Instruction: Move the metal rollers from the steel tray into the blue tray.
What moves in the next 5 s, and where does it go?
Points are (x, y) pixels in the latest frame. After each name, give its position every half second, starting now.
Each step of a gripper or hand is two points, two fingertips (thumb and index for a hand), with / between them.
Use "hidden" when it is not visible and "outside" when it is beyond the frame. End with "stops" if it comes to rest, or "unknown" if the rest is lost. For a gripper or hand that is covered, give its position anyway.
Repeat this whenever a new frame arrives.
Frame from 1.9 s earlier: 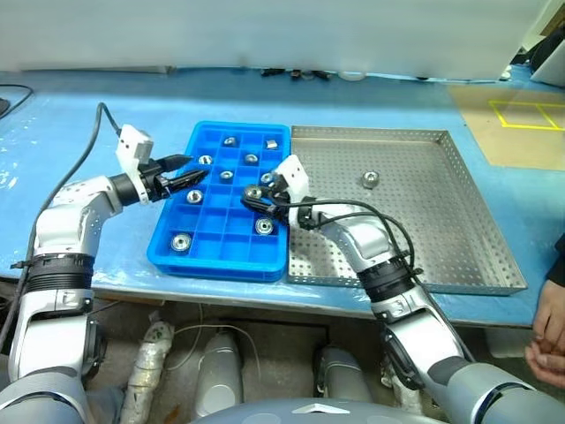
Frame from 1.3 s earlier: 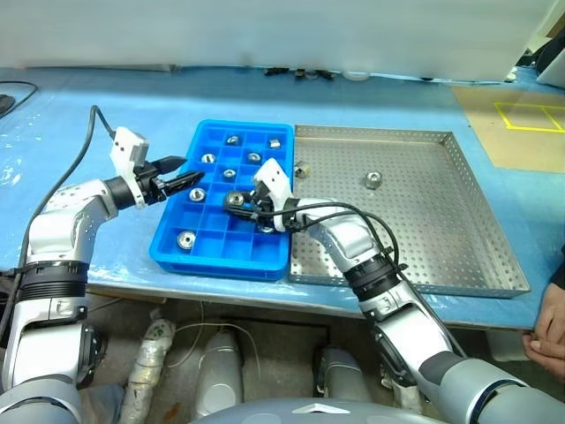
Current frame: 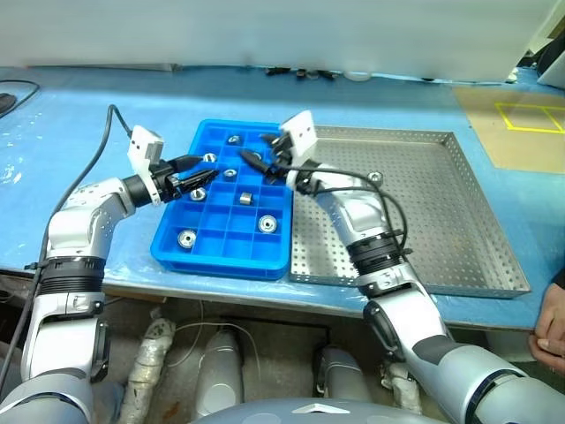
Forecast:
metal roller: (246, 199) (245, 197) (239, 197) (238, 198) (236, 198) (236, 199) (236, 199) (236, 199) (236, 199) (243, 197) (259, 195)
metal roller: (374, 180) (370, 180) hidden hidden hidden (360, 182) (360, 181) (359, 180) (341, 173) (279, 194) (250, 218)
metal roller: hidden (299, 170) (293, 170) (292, 170) (290, 170) (290, 170) (290, 170) (290, 170) (291, 170) (298, 170) (315, 172)
left gripper: (203, 157)/(219, 171) (275, 154)/(288, 170) (287, 159)/(300, 175) (288, 160)/(300, 176) (289, 160)/(300, 177) (289, 161)/(300, 177) (290, 162)/(301, 179) (290, 163)/(302, 181) (272, 166)/(284, 183) (228, 183)/(239, 203) (193, 208)/(209, 226)
right gripper: (239, 151)/(260, 135) (339, 148)/(365, 141) (349, 157)/(374, 152) (347, 163)/(370, 159) (350, 169)/(367, 164) (345, 174)/(368, 167) (348, 174)/(368, 168) (354, 175)/(366, 169) (332, 177)/(345, 169) (273, 203)/(284, 189) (245, 227)/(253, 212)
human hand, lower of clasped pair on the right: (539, 342)/(531, 336) (535, 337)/(527, 332) (531, 330)/(523, 325) (529, 328)/(521, 323) (526, 325)/(518, 320) (528, 327)/(520, 321) (528, 327)/(520, 322) (528, 327)/(519, 322) (530, 328)/(521, 323) (536, 339)/(527, 334) (552, 362)/(543, 355)
human hand, upper of clasped pair on the right: (538, 333)/(545, 341) (534, 329)/(542, 337) (528, 322)/(537, 329) (527, 320)/(535, 327) (524, 317)/(533, 324) (526, 319)/(535, 326) (526, 319)/(535, 326) (526, 319)/(535, 326) (527, 320)/(536, 328) (535, 331)/(542, 338) (551, 353)/(558, 360)

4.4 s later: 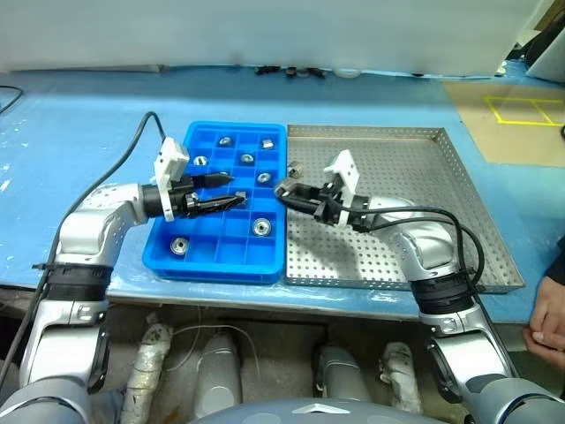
metal roller: (240, 198) (256, 195) (262, 194) (261, 194) (258, 194) (243, 196) (237, 197) stops
metal roller: (285, 189) (256, 213) (240, 232) (240, 239) (248, 247) (233, 251) (227, 252) stops
metal roller: (295, 170) (311, 171) (318, 172) (317, 172) (313, 170) (297, 170) (290, 169) (290, 169) (290, 169) (293, 172) (308, 191)
left gripper: (235, 178)/(245, 199) (200, 203)/(215, 221) (189, 208)/(206, 225) (200, 194)/(214, 212) (216, 173)/(227, 191) (260, 145)/(274, 160) (255, 130)/(271, 142) (231, 135)/(248, 145) (234, 139)/(250, 150) (242, 142)/(258, 154) (252, 147)/(266, 160)
right gripper: (278, 198)/(290, 185) (250, 222)/(259, 207) (234, 242)/(243, 226) (241, 233)/(250, 217) (262, 198)/(272, 183) (294, 171)/(309, 163) (293, 167)/(310, 162) (283, 172)/(299, 166) (283, 173)/(296, 166) (287, 174)/(297, 168) (304, 192)/(315, 186)
human hand, lower of clasped pair on the right: (533, 335)/(524, 329) (549, 358)/(540, 351) (555, 366)/(545, 359) (553, 363)/(544, 356) (548, 356)/(539, 349) (533, 335)/(524, 329) (525, 326)/(517, 321) stops
human hand, upper of clasped pair on the right: (531, 327)/(539, 334) (548, 348)/(555, 356) (554, 357)/(560, 365) (552, 354)/(558, 362) (547, 347)/(554, 355) (531, 326)/(539, 334) (524, 317)/(533, 325) stops

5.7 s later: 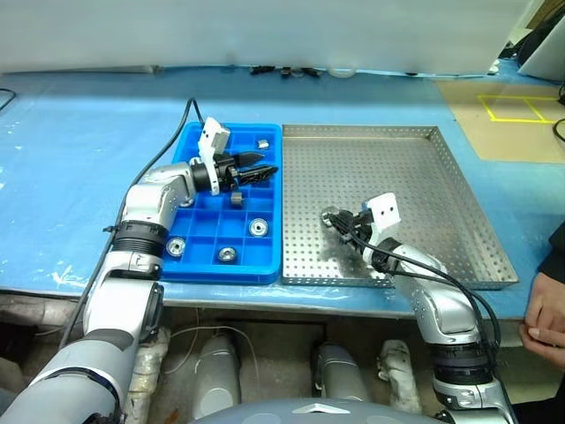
metal roller: (237, 199) (235, 199) (232, 200) hidden (218, 204) (218, 204) (219, 203) (239, 200) (252, 195) stops
metal roller: (227, 254) (226, 255) (223, 256) hidden hidden hidden hidden (229, 257) (240, 251) stops
metal roller: (330, 216) (330, 206) (321, 196) hidden hidden hidden (318, 152) (262, 144) (217, 199) (213, 215) (215, 209)
left gripper: (265, 155)/(278, 169) (291, 151)/(304, 167) (322, 145)/(336, 163) (315, 165)/(325, 179) (308, 174)/(312, 184) (309, 175)/(312, 184) (317, 150)/(323, 160) (259, 143)/(267, 156) (213, 198)/(221, 212) (210, 214)/(218, 227) (212, 204)/(221, 217)
right gripper: (328, 217)/(340, 211) (339, 203)/(355, 198) (347, 187)/(367, 183) (352, 196)/(373, 193) (356, 206)/(377, 205) (355, 207)/(377, 206) (346, 191)/(367, 188) (300, 171)/(317, 160) (267, 179)/(280, 164) (264, 186)/(277, 173) (269, 188)/(281, 175)
human hand, lower of clasped pair on the right: (530, 331)/(521, 326) (527, 329)/(521, 328) (524, 325)/(521, 329) (519, 318)/(513, 318) (510, 309)/(503, 305) (508, 307)/(500, 302) (513, 310)/(504, 306) (533, 335)/(524, 330) (544, 351)/(534, 345) (542, 349)/(532, 343) (540, 346)/(531, 341)
human hand, upper of clasped pair on the right: (527, 323)/(536, 330) (526, 320)/(535, 328) (525, 316)/(533, 324) (518, 309)/(527, 317) (509, 300)/(520, 308) (508, 299)/(518, 305) (512, 302)/(522, 309) (533, 327)/(541, 334) (544, 342)/(551, 350) (542, 340)/(549, 348) (540, 338)/(547, 346)

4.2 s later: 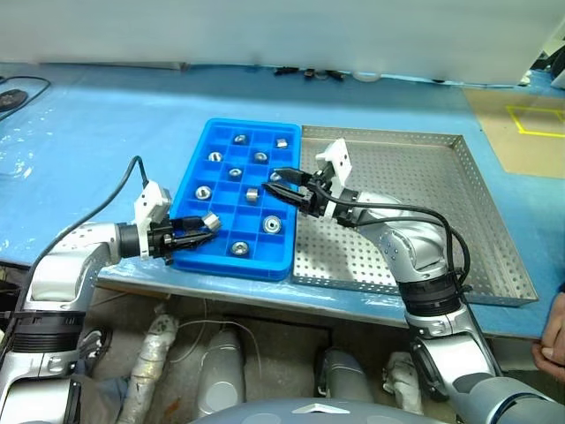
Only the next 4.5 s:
metal roller: (252, 194) (251, 195) (249, 195) (247, 196) (256, 194) (254, 194) (253, 194) (252, 194) (251, 195) (235, 197)
metal roller: (240, 249) (238, 250) (236, 250) (235, 251) (243, 248) (242, 248) (241, 248) (241, 248) (239, 249) (225, 252)
metal roller: (212, 222) (214, 210) (217, 215) (215, 220) (222, 216) (222, 216) (221, 216) (221, 216) (220, 217) (204, 221)
left gripper: (208, 220)/(215, 234) (212, 210)/(219, 222) (210, 202)/(223, 217) (184, 174)/(203, 189) (172, 174)/(194, 185) (194, 167)/(216, 177) (203, 162)/(224, 173) (207, 162)/(228, 173) (209, 160)/(231, 170) (214, 157)/(235, 168)
right gripper: (261, 185)/(274, 170) (266, 187)/(279, 174) (269, 188)/(282, 175) (285, 178)/(299, 166) (307, 181)/(322, 172) (326, 181)/(342, 173) (333, 180)/(351, 173) (339, 178)/(358, 172) (348, 176)/(367, 170) (357, 174)/(378, 169)
human hand, lower of clasped pair on the right: (543, 351)/(533, 344) (541, 348)/(532, 343) (539, 345)/(530, 340) (538, 345)/(529, 339) (546, 355)/(537, 349) (529, 351)/(522, 351) (532, 350)/(525, 348) (538, 351)/(530, 345) (535, 349)/(528, 343) (528, 328)/(523, 332)
human hand, upper of clasped pair on the right: (543, 342)/(550, 350) (541, 339)/(548, 347) (539, 336)/(546, 344) (538, 336)/(545, 344) (545, 346)/(552, 354) (544, 344)/(551, 352) (542, 343)/(549, 351) (542, 342)/(549, 350) (541, 340)/(548, 348) (527, 316)/(536, 323)

